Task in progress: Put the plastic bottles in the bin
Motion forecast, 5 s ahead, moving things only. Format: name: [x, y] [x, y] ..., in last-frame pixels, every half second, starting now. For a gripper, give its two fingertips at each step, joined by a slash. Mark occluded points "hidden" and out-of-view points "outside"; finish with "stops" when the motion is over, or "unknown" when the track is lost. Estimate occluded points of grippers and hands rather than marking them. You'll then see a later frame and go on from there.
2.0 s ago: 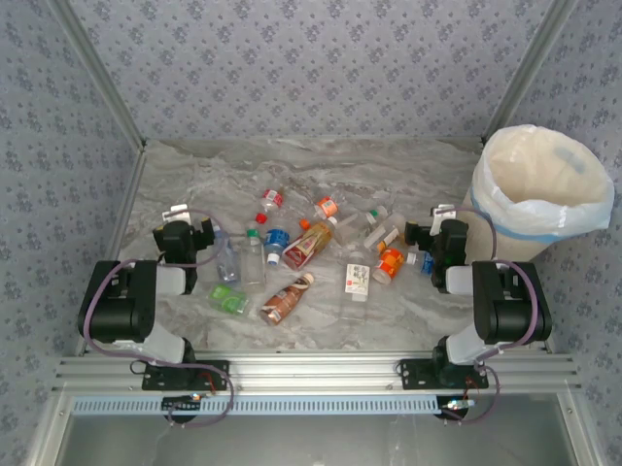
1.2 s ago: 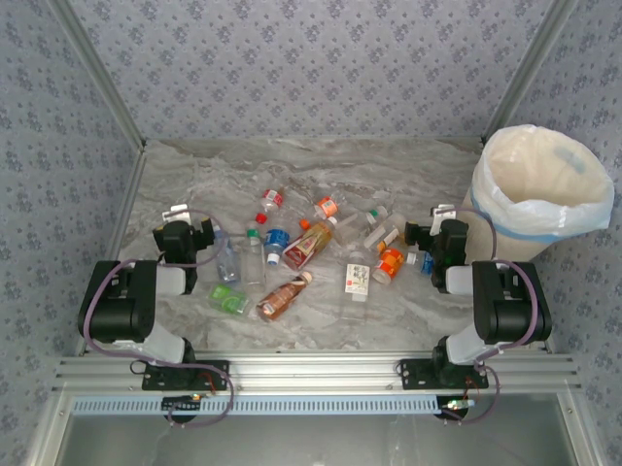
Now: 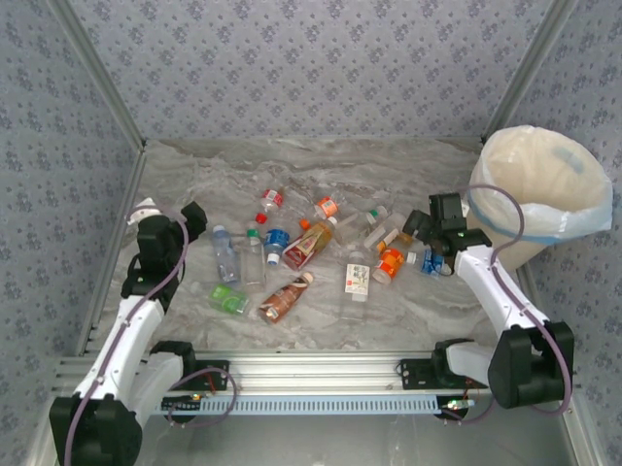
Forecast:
clear bottle with blue label: [438, 265] [438, 265] [439, 266] [438, 267] [430, 265] [416, 207] [477, 118] [526, 165] [498, 178] [484, 181] hidden
bin with white liner: [531, 198] [531, 198] [531, 198] [531, 198] [531, 198] [531, 198] [531, 198] [529, 198] [519, 197] [503, 195] [503, 195]
robot's left gripper: [160, 221]/[188, 201] [172, 241]/[198, 220] [175, 245]/[201, 224] [176, 246]/[202, 224] [180, 248]/[206, 227] [180, 242]/[206, 221] [177, 247]/[202, 224] [173, 250]/[198, 226] [169, 254]/[194, 229] [165, 256]/[190, 230] [163, 268]/[188, 242]
robot's right gripper: [417, 224]/[449, 241] [432, 241]/[451, 272] [433, 253]/[445, 284] [436, 265]/[444, 284] [419, 263]/[434, 277] [395, 201]/[417, 207] [472, 117]/[498, 125] [517, 164]/[538, 174] [469, 174]/[487, 183] [479, 167]/[509, 187] [482, 162]/[516, 186]

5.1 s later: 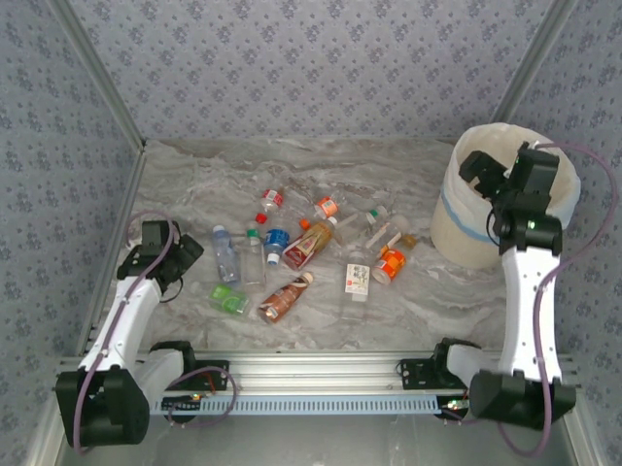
bottle with lime green label: [224, 297] [224, 297] [224, 297] [216, 312] [213, 286] [211, 261] [247, 206] [272, 186] [276, 187] [295, 188] [377, 151]
robot's left gripper: [164, 271]/[189, 244] [193, 304]/[213, 272] [210, 304]/[224, 275] [211, 313]/[221, 291] [208, 298]/[219, 283] [209, 254]/[222, 242] [251, 187]/[264, 180] [272, 177]/[284, 172] [277, 177]/[288, 172] [271, 183]/[294, 173] [197, 184]/[227, 165]
robot's right gripper: [475, 161]/[509, 184] [407, 175]/[442, 178] [389, 189]/[424, 186] [385, 191]/[420, 188] [380, 197]/[415, 192] [375, 193]/[409, 193] [321, 209]/[348, 202] [276, 225]/[299, 205] [270, 212]/[291, 198] [280, 207]/[296, 198] [360, 167]/[381, 160]

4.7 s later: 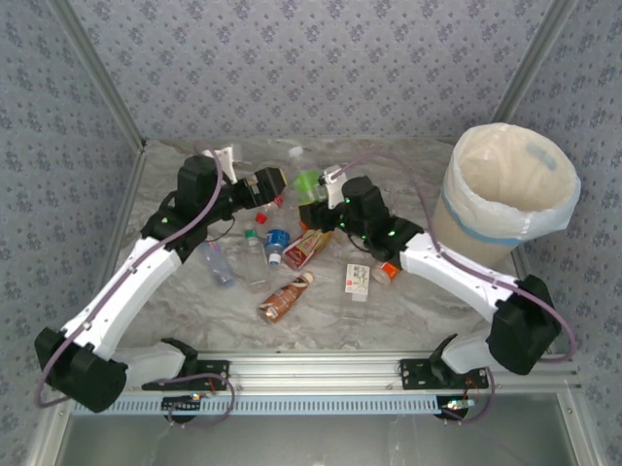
bottle with lime green label: [307, 187] [424, 126] [472, 155] [520, 184] hidden hidden hidden hidden hidden hidden hidden
bluish bottle with white cap: [215, 259] [215, 259] [215, 259] [215, 259] [217, 259] [217, 259] [218, 259] [218, 259] [218, 258] [238, 225] [262, 185]
robot's left gripper: [253, 178]/[280, 168] [183, 204]/[212, 183] [176, 216]/[206, 194] [176, 232]/[206, 211] [179, 250]/[206, 228] [182, 252]/[208, 230] [190, 245]/[212, 225] [198, 245]/[215, 229] [205, 238]/[217, 228] [204, 207]/[216, 197] [249, 141]/[259, 134]
robot's right gripper: [303, 204]/[321, 196] [405, 152]/[431, 147] [507, 169]/[532, 176] [502, 189]/[525, 196] [488, 189]/[527, 200] [481, 162]/[525, 177] [428, 160]/[466, 167] [363, 175]/[396, 167] [350, 180]/[382, 167] [334, 178]/[365, 170] [296, 179]/[323, 175]

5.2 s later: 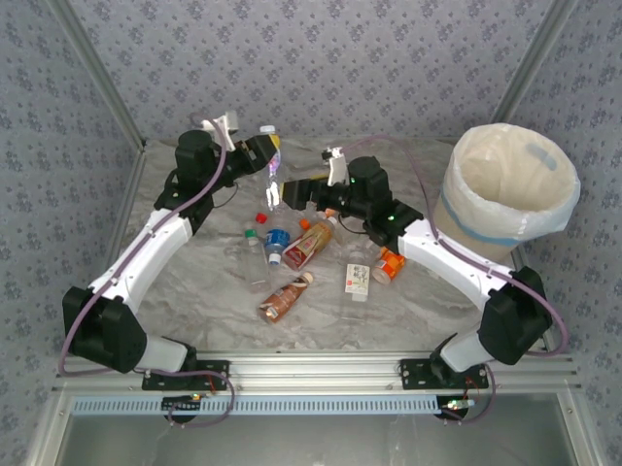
bluish bottle with white cap: [272, 169] [278, 168] [287, 168] [333, 159] [455, 139] [520, 174] hidden hidden hidden hidden hidden
robot's left gripper: [264, 138]/[274, 133] [275, 137]/[285, 133] [277, 137]/[288, 134] [250, 121]/[276, 110] [220, 148]/[246, 129] [224, 157]/[250, 139] [229, 156]/[254, 137] [234, 153]/[254, 133] [239, 157]/[257, 136] [237, 178]/[256, 158] [231, 187]/[252, 168]
robot's right gripper: [283, 185]/[308, 179] [271, 186]/[295, 180] [272, 185]/[286, 182] [308, 178]/[326, 174] [460, 147]/[487, 154] [508, 175]/[535, 189] [500, 175]/[537, 192] [475, 161]/[517, 178] [399, 170]/[438, 172] [354, 199]/[391, 200] [382, 253]/[416, 265]

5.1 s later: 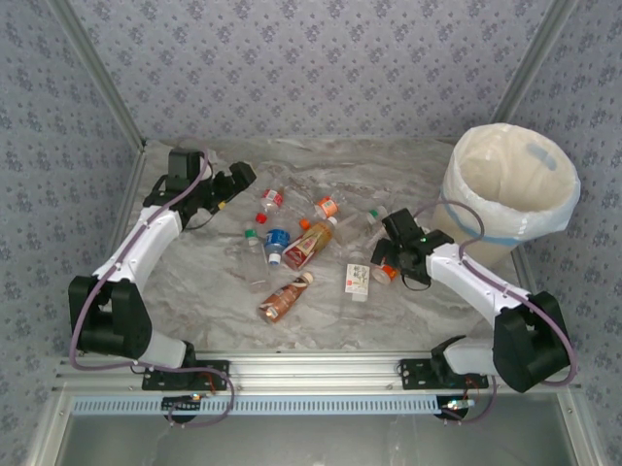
orange-label bottle with gold cap: [393, 260] [398, 261] [403, 262] [393, 225] [383, 188] [427, 142] [504, 143] [529, 179] hidden hidden hidden
clear bottle with pale label: [388, 236] [386, 235] [385, 235] [388, 237] [392, 238] [397, 243] [401, 245] [398, 244] stops
robot's left gripper: [230, 189]/[252, 170] [228, 191]/[251, 173] [228, 192]/[251, 174] [222, 198]/[246, 179] [219, 200]/[243, 181] [212, 205]/[235, 184] [209, 206]/[231, 184] [204, 215]/[227, 193] [199, 223]/[223, 200] [198, 230]/[222, 207] [201, 242]/[224, 218]
robot's right gripper: [384, 257]/[417, 270] [388, 269]/[416, 283] [392, 269]/[413, 277] [385, 256]/[406, 259] [372, 206]/[395, 204] [396, 148]/[421, 147] [496, 151]/[523, 161] [518, 178]/[551, 196] [501, 173]/[541, 194] [463, 157]/[501, 175] [404, 156]/[442, 161]

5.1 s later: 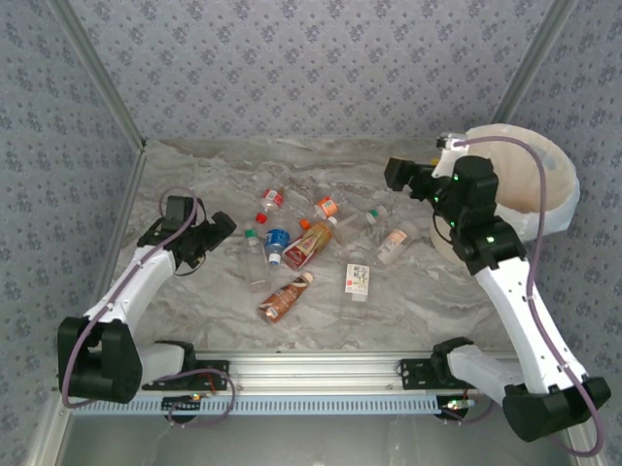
clear bottle with green neck band: [255, 258] [253, 259] [252, 259] [248, 252] [242, 245] [261, 211] [281, 178] [293, 162] [301, 158] [325, 146] [354, 132]
robot's left gripper: [204, 245]/[228, 221] [220, 257]/[247, 238] [233, 245]/[263, 231] [240, 246]/[264, 238] [235, 238]/[253, 232] [233, 205]/[250, 198] [269, 156]/[282, 152] [294, 140]/[303, 137] [298, 142]/[307, 138] [284, 145]/[305, 136] [243, 156]/[271, 145]
robot's right gripper: [394, 159]/[431, 162] [363, 167]/[399, 165] [365, 172]/[402, 171] [371, 175]/[408, 176] [370, 178]/[407, 179] [366, 176]/[401, 178] [327, 184]/[354, 185] [290, 188]/[312, 184] [288, 182]/[306, 178] [309, 172]/[327, 171] [356, 137]/[376, 140]

